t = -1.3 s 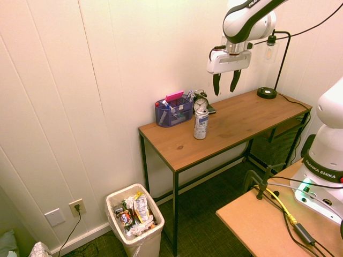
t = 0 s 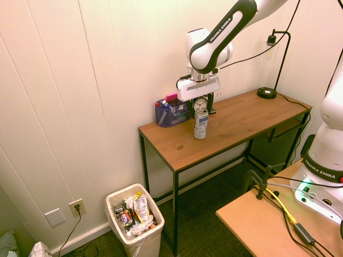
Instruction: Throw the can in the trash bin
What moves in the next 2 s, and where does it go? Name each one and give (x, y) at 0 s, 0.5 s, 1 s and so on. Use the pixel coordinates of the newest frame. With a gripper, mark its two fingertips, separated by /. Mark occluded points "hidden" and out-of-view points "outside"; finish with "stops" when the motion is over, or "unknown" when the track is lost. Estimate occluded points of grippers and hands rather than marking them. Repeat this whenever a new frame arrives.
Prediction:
silver and blue drink can: (201, 124) (188, 123) (175, 122) (157, 130) (131, 150)
robot gripper: (193, 119)/(208, 114) (181, 119)/(196, 114) (169, 120)/(183, 114) (151, 128)/(165, 122) (125, 150)/(139, 142)

